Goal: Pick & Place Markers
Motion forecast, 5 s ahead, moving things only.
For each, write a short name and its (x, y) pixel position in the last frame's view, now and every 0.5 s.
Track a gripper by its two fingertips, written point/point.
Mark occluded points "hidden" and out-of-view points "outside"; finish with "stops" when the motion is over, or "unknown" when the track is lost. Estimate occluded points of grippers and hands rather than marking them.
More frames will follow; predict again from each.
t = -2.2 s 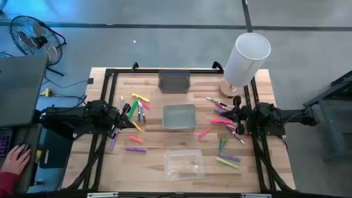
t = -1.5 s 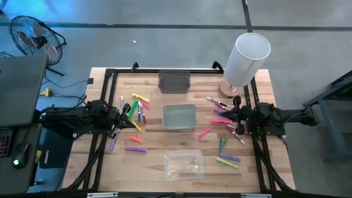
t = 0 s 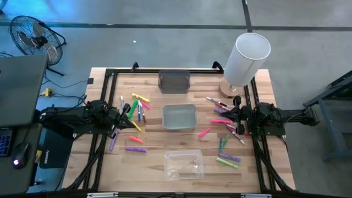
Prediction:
robot's left gripper: (135, 128)/(135, 128) (135, 128)/(135, 128) (138, 109)/(138, 109) (144, 100)/(144, 100) (144, 91)/(148, 94) (126, 96)/(135, 96) (120, 96)/(128, 96) (118, 101)/(126, 100) (119, 103)/(126, 102) (121, 103)/(123, 102) (122, 102)/(123, 102)

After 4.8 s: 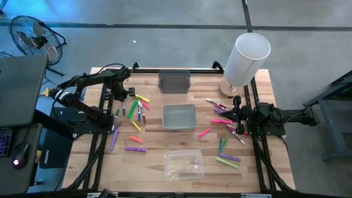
blue and white pen: (124, 106) (122, 106) (130, 91) hidden hidden hidden (179, 87) stops
robot's left gripper: (122, 102)/(122, 102) (121, 100)/(122, 100) (129, 82)/(129, 82) (153, 49)/(154, 50) (179, 69)/(179, 70) (178, 74)/(178, 76) (177, 73)/(179, 76) (173, 79)/(174, 80) (157, 107)/(157, 107) (151, 118)/(151, 118) (140, 115)/(140, 115)
robot's right gripper: (221, 114)/(221, 114) (221, 114)/(221, 114) (221, 114)/(221, 114) (221, 114)/(221, 114) (221, 114)/(221, 114) (221, 114)/(221, 114) (221, 114)/(221, 114) (221, 114)/(221, 114) (221, 114)/(221, 114) (222, 111)/(222, 111) (210, 104)/(210, 104)

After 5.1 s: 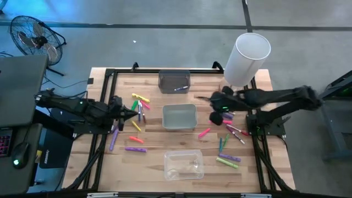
pink marker: (222, 122) (222, 122) (222, 123) (222, 124) (206, 111) (186, 94) hidden (176, 122) stops
robot's left gripper: (138, 113)/(138, 113) (133, 113)/(133, 113) (133, 114)/(133, 114) (133, 113)/(133, 113) (133, 113)/(133, 113) (133, 113)/(133, 113) (133, 113)/(133, 113) (135, 114)/(135, 118) (139, 117)/(139, 122) (137, 132)/(137, 137) (136, 136)/(135, 141)
robot's right gripper: (210, 106)/(210, 106) (216, 120)/(217, 116) (220, 124)/(221, 121) (219, 124)/(220, 122) (215, 111)/(216, 110) (183, 100)/(184, 98) (175, 119)/(175, 117) (175, 117)/(177, 113) (195, 114)/(195, 114) (205, 124)/(205, 123) (206, 127)/(206, 127)

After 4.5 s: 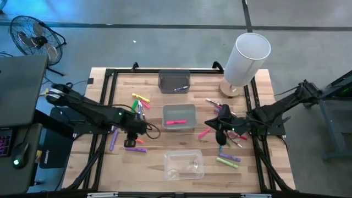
orange highlighter: (136, 140) hidden hidden hidden hidden hidden hidden (181, 172) stops
robot's left gripper: (137, 132)/(137, 137) (136, 136)/(135, 141) (137, 137)/(137, 139) (158, 136)/(158, 138) (183, 149)/(184, 151) (181, 163)/(182, 168) (181, 158)/(183, 163) (184, 137)/(184, 137) (177, 122)/(177, 122) (157, 126)/(157, 126) (145, 123)/(145, 123)
robot's right gripper: (205, 124)/(205, 123) (206, 127)/(206, 127) (207, 128)/(207, 128) (216, 132)/(216, 132) (221, 139)/(221, 139) (225, 145)/(225, 145) (226, 149)/(226, 149) (227, 149)/(227, 149) (228, 148)/(228, 148) (227, 150)/(227, 150) (232, 152)/(232, 152)

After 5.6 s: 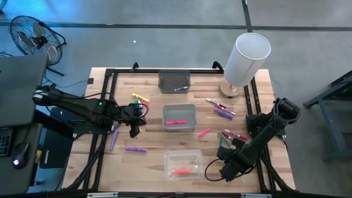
light green marker: (227, 163) (227, 163) (227, 164) (227, 164) (222, 149) (192, 119) hidden hidden (179, 116) stops
robot's left gripper: (146, 123)/(146, 123) (147, 123)/(147, 123) (148, 123)/(148, 123) (148, 124)/(148, 124) (147, 125)/(147, 125) (147, 121)/(148, 123) (147, 117)/(149, 121) (147, 113)/(150, 116) (146, 118)/(150, 121) (143, 121)/(146, 125) (138, 128)/(137, 130)
robot's right gripper: (229, 158)/(230, 157) (229, 168)/(230, 163) (231, 168)/(232, 163) (230, 168)/(231, 166) (225, 154)/(226, 152) (197, 123)/(197, 121) (183, 118)/(183, 115) (189, 117)/(189, 113) (214, 123)/(214, 123) (221, 132)/(221, 132) (215, 131)/(215, 131)

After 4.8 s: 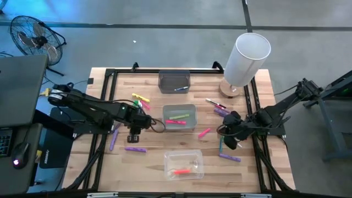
yellow highlighter: hidden hidden hidden hidden hidden (162, 141) hidden hidden hidden (181, 163) (181, 163)
robot's left gripper: (140, 127)/(140, 131) (137, 126)/(136, 128) (138, 126)/(137, 128) (138, 128)/(137, 130) (141, 132)/(141, 133) (159, 137)/(159, 138) (179, 154)/(179, 156) (180, 163)/(180, 166) (184, 159)/(185, 162) (187, 144)/(187, 145) (168, 138)/(168, 138)
robot's right gripper: (218, 132)/(218, 132) (213, 128)/(213, 128) (211, 123)/(211, 123) (211, 123)/(211, 123) (211, 124)/(211, 124) (212, 129)/(212, 129) (212, 131)/(212, 130) (214, 130)/(214, 130) (214, 129)/(214, 129) (213, 128)/(213, 128) (212, 122)/(212, 122)

